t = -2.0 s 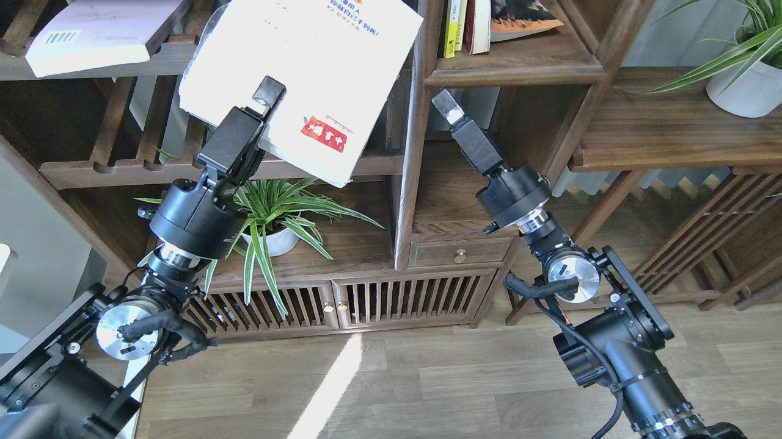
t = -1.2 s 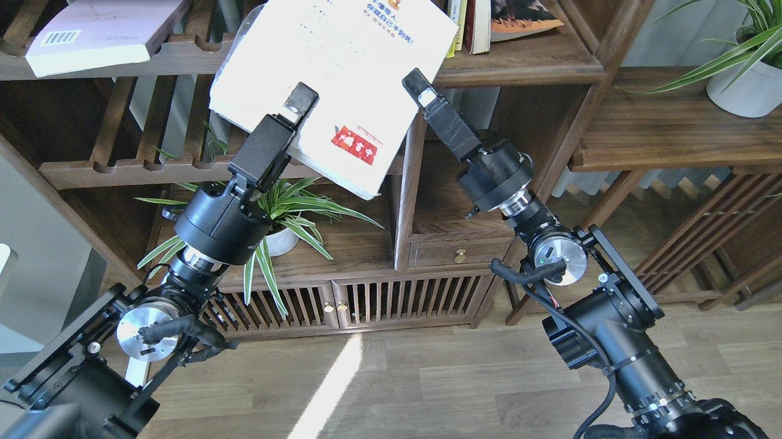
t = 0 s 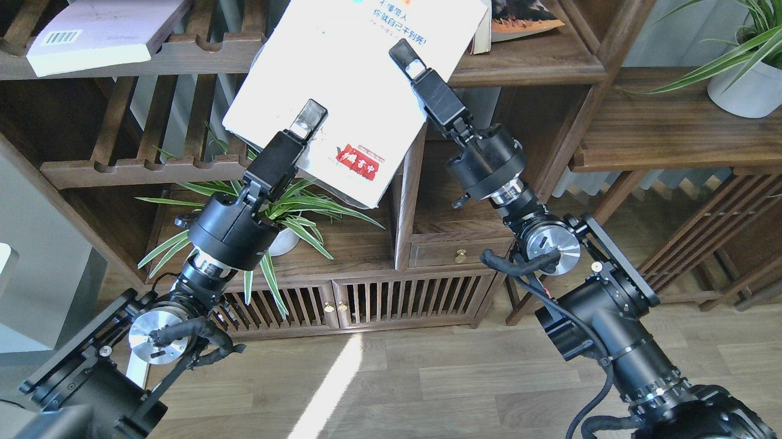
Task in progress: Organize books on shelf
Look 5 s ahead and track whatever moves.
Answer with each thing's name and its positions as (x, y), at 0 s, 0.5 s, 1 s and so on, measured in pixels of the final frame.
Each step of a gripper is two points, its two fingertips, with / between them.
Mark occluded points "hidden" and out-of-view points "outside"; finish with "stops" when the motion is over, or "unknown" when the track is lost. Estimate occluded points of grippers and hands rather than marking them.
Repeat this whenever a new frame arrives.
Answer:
white book with red logo: (354, 85) (358, 85) (375, 87) (464, 69) (531, 33) (546, 0) (560, 0) (566, 0) stops
robot's left gripper: (318, 97)/(351, 123) (271, 68)/(337, 115) (207, 105)/(277, 148) (108, 129)/(183, 161) (98, 136)/(172, 166) (97, 138)/(171, 167) (97, 138)/(171, 167) (99, 138)/(172, 167) stops
robot's right gripper: (402, 44)/(399, 46) (404, 49)/(401, 52) (413, 60)/(411, 62) (501, 48)/(498, 50) (596, 12)/(593, 14) outside outside outside outside outside outside

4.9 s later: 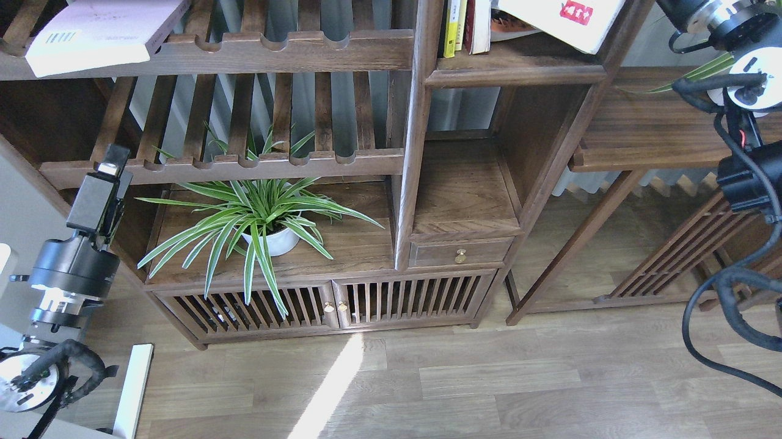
white book with red logo: (572, 0) (567, 0) (557, 0) (551, 0) (539, 0) (528, 0) (527, 0) (520, 0) (512, 0) (507, 0) (522, 0)
robot's left gripper: (99, 144)/(172, 172) (104, 148)/(176, 176) (108, 152)/(180, 180) (109, 162)/(179, 189) (114, 170)/(184, 196) (110, 171)/(180, 196) (110, 170)/(180, 196) (110, 172)/(180, 197) (112, 173)/(181, 199) (117, 176)/(185, 201) (110, 153)/(181, 179)

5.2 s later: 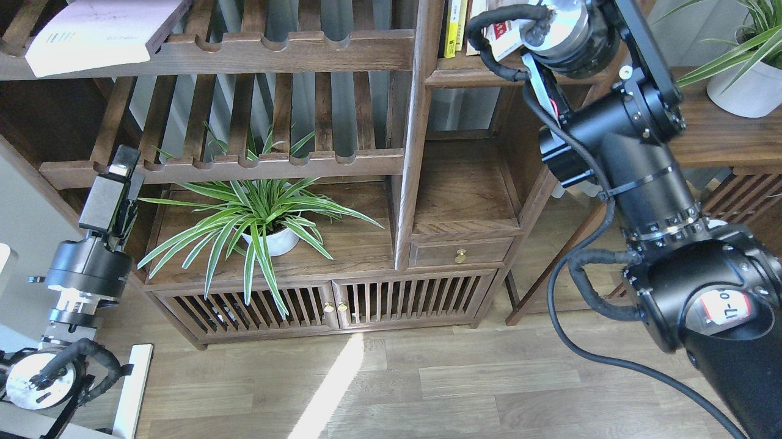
robot's left gripper: (111, 146)/(183, 172) (90, 116)/(166, 136) (90, 97)/(164, 115) (81, 42)/(161, 63) (93, 41)/(172, 63) (105, 51)/(180, 72) (124, 80)/(190, 102) (135, 64)/(197, 83) (116, 55)/(178, 70) (107, 43)/(167, 56) (94, 41)/(154, 51)
robot's right gripper: outside outside outside outside outside/(410, 40) outside/(394, 49) outside/(381, 41) outside/(381, 45) outside/(377, 49) stops

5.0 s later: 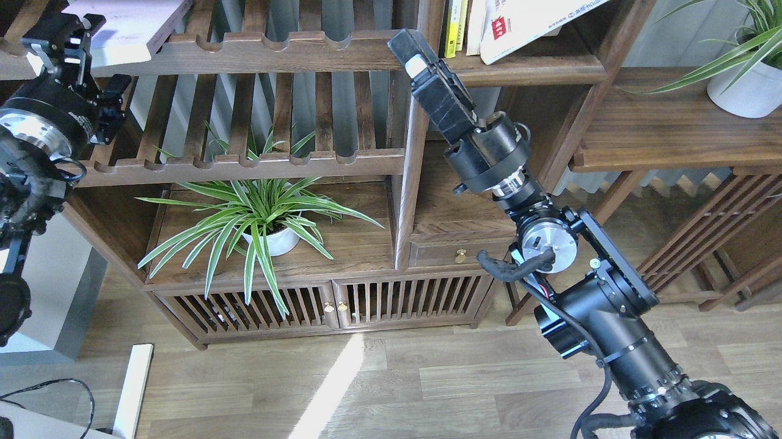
pale lavender book: (112, 15) (112, 15) (112, 15) (112, 15) (112, 15) (110, 13) (102, 4) (88, 0) (109, 0) (173, 38) (221, 52)
robot's left gripper: (94, 41)/(154, 52) (94, 37)/(154, 47) (88, 34)/(145, 42) (98, 30)/(140, 37) (92, 26)/(123, 29) (89, 24)/(109, 26) outside outside outside (157, 54)/(161, 56) (214, 92)/(217, 94)
robot's right gripper: (440, 2)/(379, 54) (441, 8)/(380, 59) (436, 16)/(376, 67) (436, 16)/(376, 67) (436, 16)/(376, 67) (435, 16)/(376, 67) (437, 17)/(377, 68) (432, 21)/(373, 71) (400, 29)/(344, 82) (371, 74)/(322, 128) (338, 103)/(294, 160)

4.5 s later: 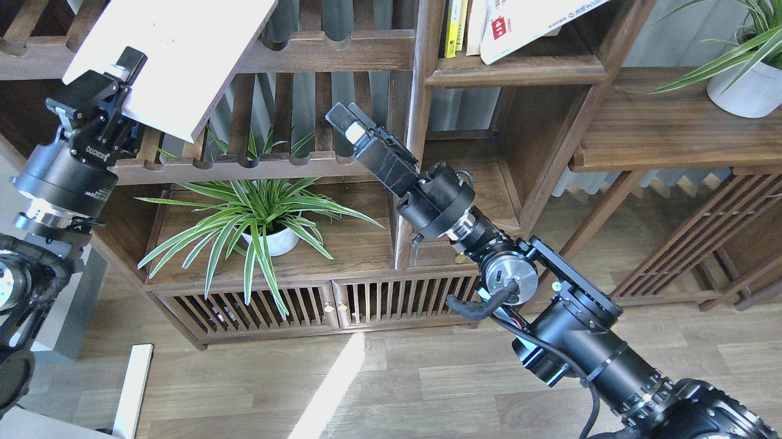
pale lavender book: (175, 39) (222, 52) (270, 66) (308, 80) (313, 85) (315, 86) (310, 83) (308, 81) (308, 82) (310, 81) (344, 72)
robot's left gripper: (157, 55)/(161, 57) (215, 91)/(219, 93) (273, 92)/(275, 94) (287, 94)/(289, 96) (295, 105)/(298, 107) (292, 105)/(299, 111) (284, 99)/(297, 109) (265, 95)/(302, 124) (252, 91)/(303, 133) (209, 97)/(268, 143) (175, 121)/(234, 159)
robot's right gripper: (370, 75)/(321, 129) (337, 104)/(294, 161) (335, 105)/(292, 162) (342, 66)/(295, 124) (362, 34)/(314, 88) (342, 53)/(317, 81) (332, 64)/(320, 77) (327, 69)/(319, 78) (327, 69)/(319, 78) (317, 73)/(315, 76) (314, 48)/(312, 50)

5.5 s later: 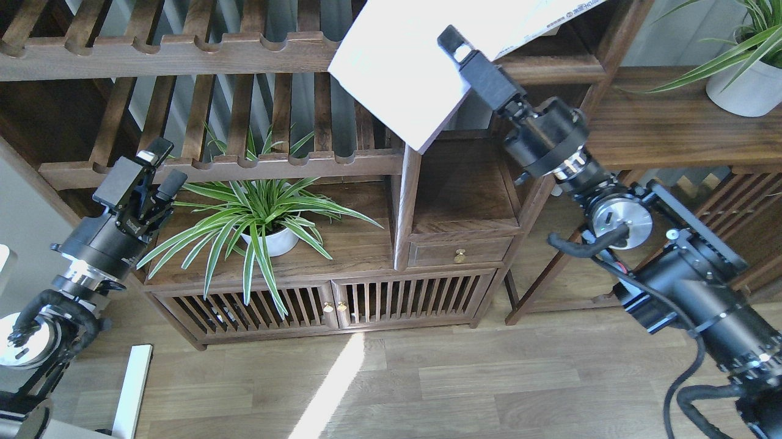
pale lavender book: (437, 43) (525, 15) (550, 0) (562, 0) (562, 0) (556, 0) (550, 0) (534, 0) (520, 0) (522, 0) (539, 0)
robot's left gripper: (158, 142)/(215, 174) (156, 146)/(212, 177) (158, 147)/(214, 179) (160, 149)/(216, 181) (162, 152)/(217, 184) (161, 157)/(216, 188) (160, 155)/(215, 187) (165, 159)/(219, 192) stops
robot's right gripper: (465, 18)/(463, 20) outside outside outside outside outside outside outside outside outside outside

